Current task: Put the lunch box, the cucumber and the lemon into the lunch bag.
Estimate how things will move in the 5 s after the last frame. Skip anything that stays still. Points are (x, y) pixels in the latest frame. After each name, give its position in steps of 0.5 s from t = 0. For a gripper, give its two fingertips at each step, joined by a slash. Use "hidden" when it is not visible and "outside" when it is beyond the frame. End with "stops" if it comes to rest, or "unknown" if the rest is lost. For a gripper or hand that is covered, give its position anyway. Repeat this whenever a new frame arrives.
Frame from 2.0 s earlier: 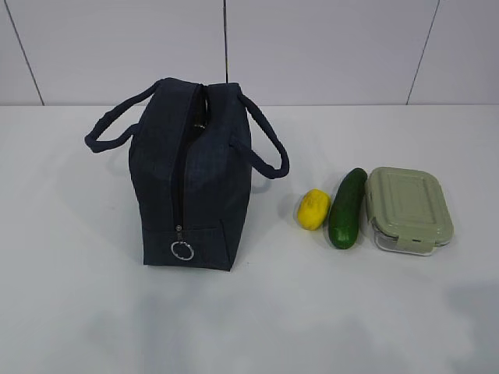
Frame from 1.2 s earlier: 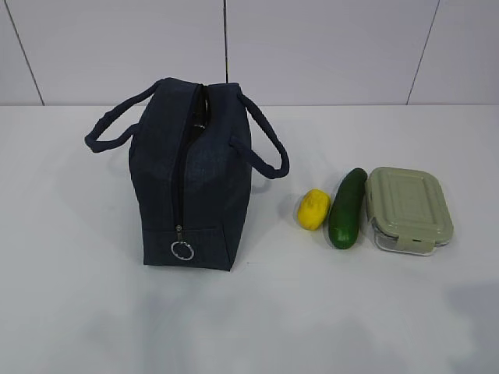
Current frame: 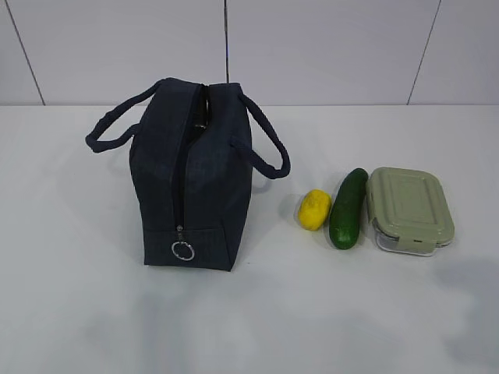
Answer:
robot's right gripper: outside outside (473, 176)/outside (471, 170)/(484, 180) (494, 190)/outside (493, 187)/outside (488, 178)/outside (480, 171)/outside (459, 180)/(478, 209) (442, 183)/(459, 209) (435, 193)/(450, 218)

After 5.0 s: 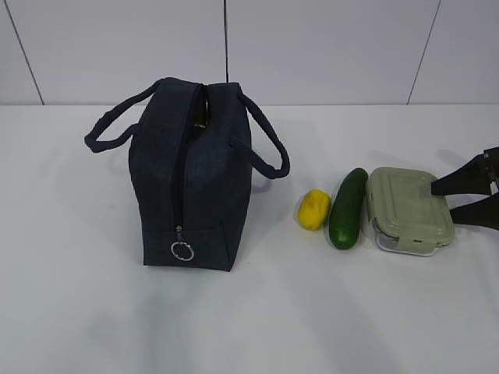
green-lidded lunch box: (410, 210) (409, 210) (399, 210) stops
robot's right gripper: (435, 193)/(450, 218) (432, 186)/(448, 209) (414, 191)/(429, 212) (412, 195)/(428, 217) (412, 197)/(427, 220) (411, 200)/(427, 223) (412, 201)/(426, 221) stops

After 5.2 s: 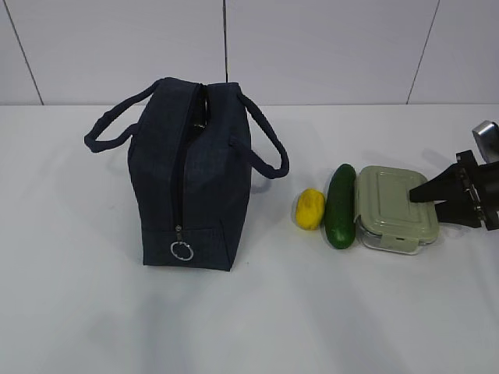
green-lidded lunch box: (397, 210) (397, 210) (398, 210) (398, 210) (406, 208) (406, 208) (406, 208) (408, 201) (415, 183) (425, 155) (434, 120)
robot's right gripper: (413, 202)/(424, 218) (414, 203)/(424, 218) (414, 204)/(424, 220) (415, 203)/(426, 219) (423, 199)/(435, 214) (423, 199)/(435, 214) (423, 199)/(435, 214) (424, 195)/(436, 211) (431, 175)/(444, 191) (445, 143)/(458, 161) (458, 104)/(470, 125)

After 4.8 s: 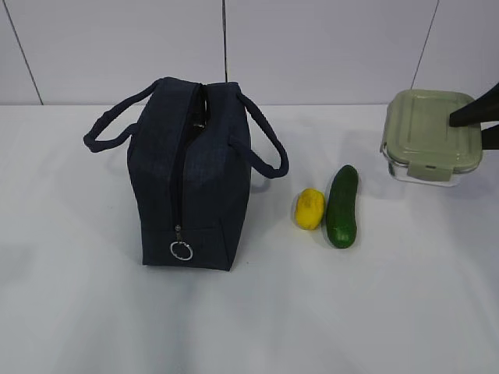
navy lunch bag: (189, 174) (189, 174) (189, 174) (189, 174) (189, 174) (191, 164) (195, 144) (201, 127) (204, 119) (214, 129) (221, 149)
green-lidded lunch box: (431, 137) (426, 100) (381, 80) (333, 67) (313, 60) (312, 54) (308, 51) (300, 64) (269, 92) (239, 112) (238, 132)
robot's left gripper: outside outside (16, 124)/(41, 115) (106, 130)/(128, 124) (139, 116)/(159, 110) (157, 130)/(158, 129) (186, 98)/(187, 98) (201, 72)/(201, 72) (218, 51)/(218, 51) (232, 48)/(233, 48) (241, 89)/(241, 89)
robot's right gripper: (452, 124)/(465, 143) (460, 80)/(471, 103) (398, 64)/(407, 89) (349, 47)/(357, 74) (338, 45)/(346, 72) (338, 44)/(346, 71) (332, 27)/(339, 56) (319, 50)/(330, 75) (280, 87)/(291, 109) (258, 93)/(270, 115) (254, 123)/(265, 142)

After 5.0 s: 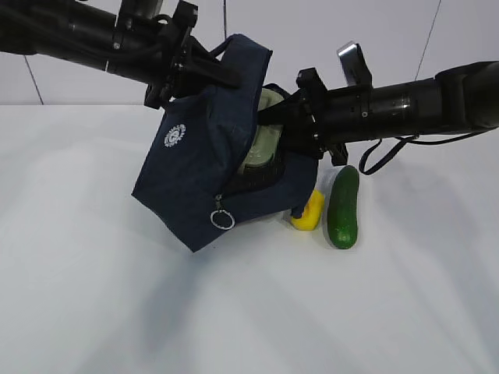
navy lunch bag: (222, 148) (209, 159) (196, 158) (199, 156) (200, 157) (200, 158) (200, 158) (200, 159) (195, 161) (188, 163) (188, 163)
green-lidded lunch box: (239, 131) (217, 142) (207, 139) (207, 138) (207, 150) (207, 166) (207, 173) (206, 175) (201, 176) (194, 175) (193, 175)
robot's left gripper: (240, 86)/(240, 86) (225, 100)/(225, 100) (209, 100)/(209, 100) (210, 93)/(210, 93) (211, 93)/(211, 93) (211, 94)/(211, 94) (210, 95)/(210, 95) (210, 95)/(210, 95) (191, 102)/(191, 102) (166, 128)/(166, 128) (165, 128)/(165, 128)
robot's right gripper: (255, 121)/(266, 140) (226, 135)/(239, 152) (221, 132)/(234, 149) (219, 133)/(232, 150) (219, 135)/(233, 154) (215, 128)/(228, 149) (211, 122)/(222, 144) (236, 131)/(249, 150) (276, 139)/(297, 150) (343, 171)/(371, 176) (346, 157)/(381, 164)

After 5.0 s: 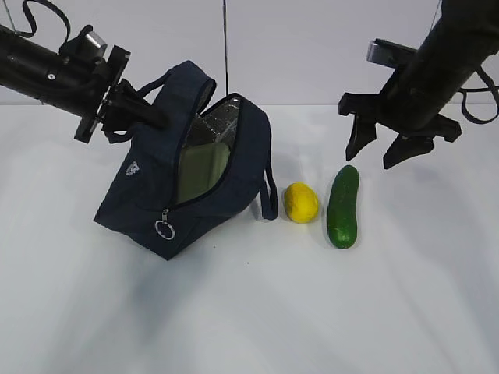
green cucumber: (342, 206) (342, 207) (346, 208) (351, 210) (356, 211) (312, 154) (272, 114) (245, 126) (219, 137) (212, 149) hidden
robot's left gripper: (165, 128)/(165, 128) (165, 128)/(165, 128) (165, 129)/(165, 129) (165, 129)/(165, 129) (163, 131)/(163, 131) (164, 131)/(164, 131) (170, 116)/(170, 116) (173, 109)/(173, 109) (181, 110)/(181, 110) (182, 109)/(182, 109) (169, 106)/(169, 106)
robot's right gripper: (347, 158)/(381, 166) (337, 176)/(372, 184) (329, 188)/(362, 195) (329, 205)/(360, 211) (338, 209)/(361, 213) (318, 150)/(341, 155) (244, 87)/(262, 102) (207, 113)/(224, 129) (205, 123)/(221, 138) (202, 118)/(224, 139) (198, 123)/(221, 145)

